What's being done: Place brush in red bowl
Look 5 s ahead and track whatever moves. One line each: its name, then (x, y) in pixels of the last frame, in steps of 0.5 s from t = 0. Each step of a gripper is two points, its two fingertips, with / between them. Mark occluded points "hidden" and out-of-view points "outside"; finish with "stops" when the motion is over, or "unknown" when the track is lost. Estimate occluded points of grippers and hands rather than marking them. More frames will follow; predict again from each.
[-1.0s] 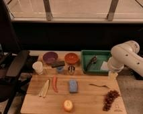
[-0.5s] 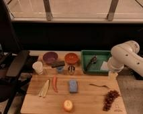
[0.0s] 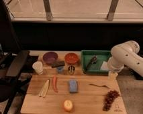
robot's right gripper: (110, 81)/(106, 68) (110, 81)/(106, 68) (110, 81)/(106, 68) (109, 75)/(101, 63) (108, 67)/(95, 59) (107, 65)/(93, 60) (104, 64)/(92, 59) (102, 61)/(90, 57) (100, 63)/(89, 58) (98, 65)/(87, 60) (96, 67)/(86, 62)

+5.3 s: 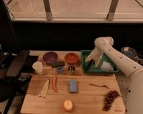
black-handled brush: (91, 63) (91, 63) (93, 60) (95, 57) (96, 53) (87, 50) (78, 47) (71, 48) (68, 54) (70, 59) (72, 60)
robot's right gripper: (95, 68)/(85, 63) (94, 69)/(85, 64) (91, 67)/(89, 66) (92, 64)/(91, 64) (94, 58)/(93, 57) (89, 51)/(89, 51) (78, 48)/(77, 48) (69, 51)/(68, 51) (68, 58)/(67, 58) (70, 62)/(69, 62) (75, 65)/(67, 62)

